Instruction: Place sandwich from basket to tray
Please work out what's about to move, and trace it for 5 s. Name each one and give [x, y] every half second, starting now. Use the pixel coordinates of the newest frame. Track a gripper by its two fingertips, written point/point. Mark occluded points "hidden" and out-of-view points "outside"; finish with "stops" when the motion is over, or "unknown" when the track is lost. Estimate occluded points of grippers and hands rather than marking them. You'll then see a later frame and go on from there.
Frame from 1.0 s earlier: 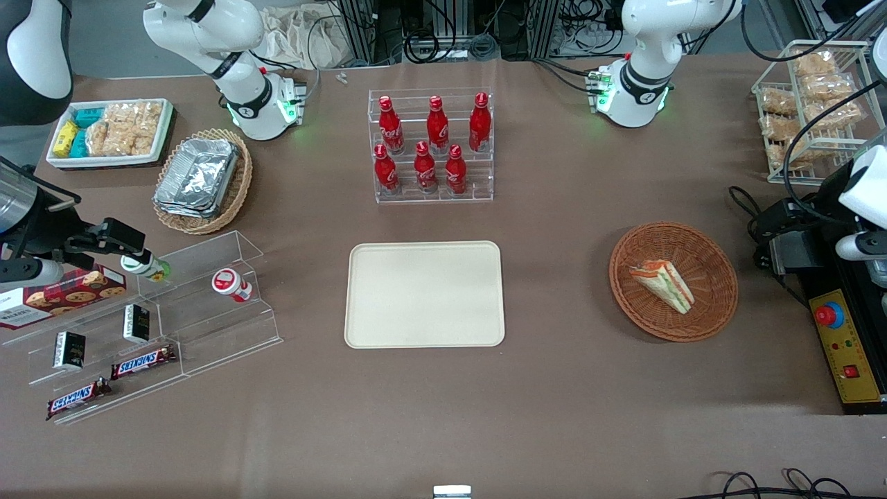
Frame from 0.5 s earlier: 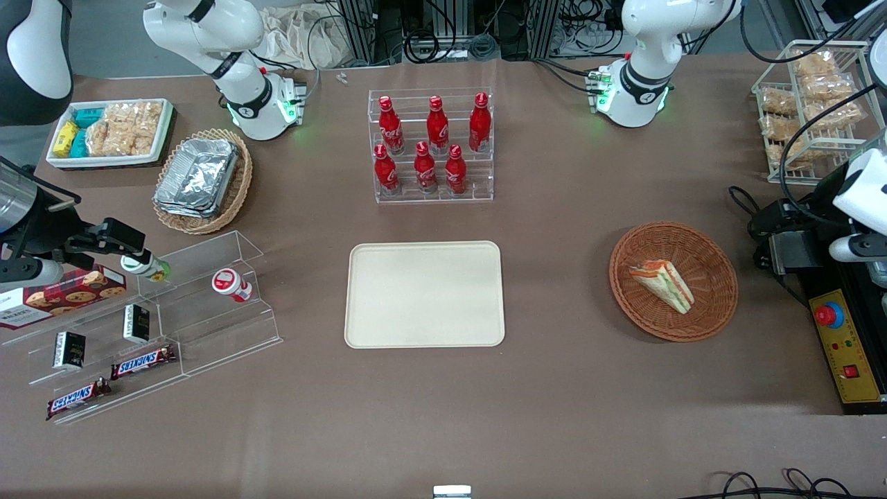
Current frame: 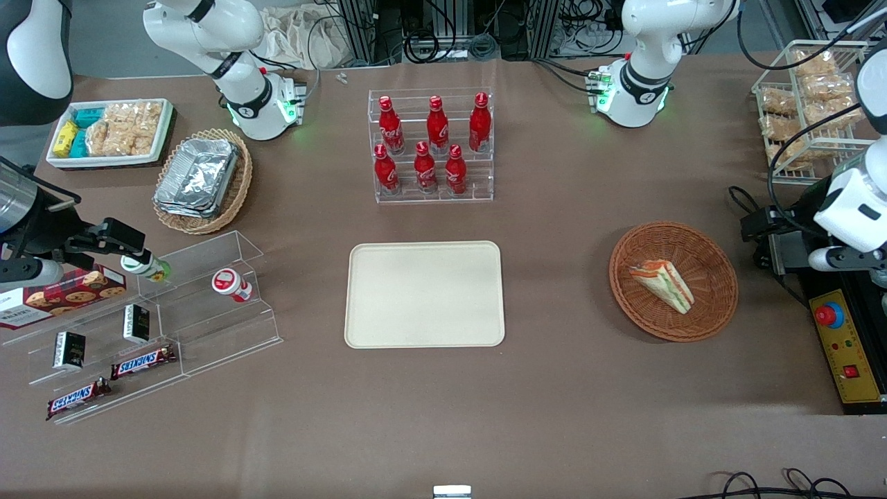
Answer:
wrapped triangular sandwich: [664, 283] [664, 283] [664, 283] [664, 283] [664, 283] [670, 276] [722, 251] [696, 243] hidden hidden hidden
gripper: [744, 239]/[797, 236] [721, 266]/[764, 253] [688, 285]/[718, 262] [661, 298]/[686, 273] [652, 300]/[673, 276] [669, 285]/[676, 276] [726, 258]/[731, 252] [702, 245]/[708, 240] [622, 236]/[629, 234] [535, 247]/[542, 247] [480, 267]/[485, 267]

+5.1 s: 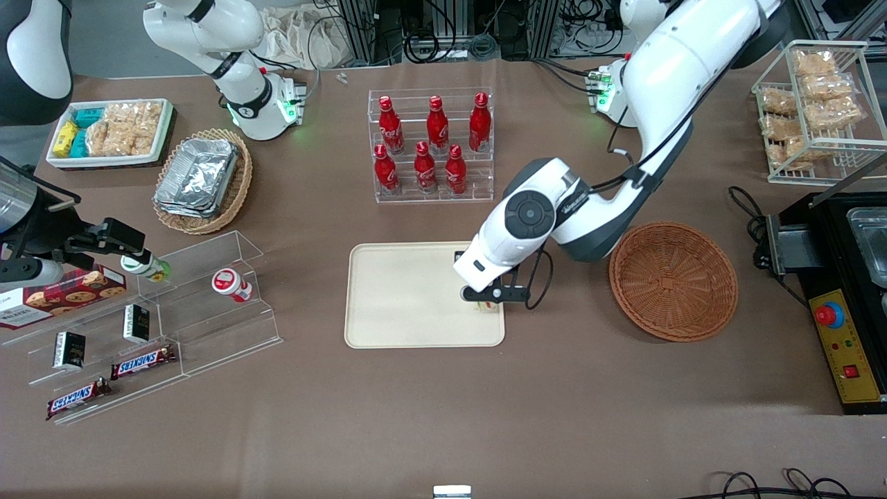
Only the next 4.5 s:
gripper: [474, 270]/[480, 270] [471, 280]/[475, 280] [467, 283]/[491, 283] [513, 274]/[557, 273] [603, 245]/[655, 248] [665, 236]/[722, 234] [714, 240]/[772, 238] [756, 230]/[818, 230] stops

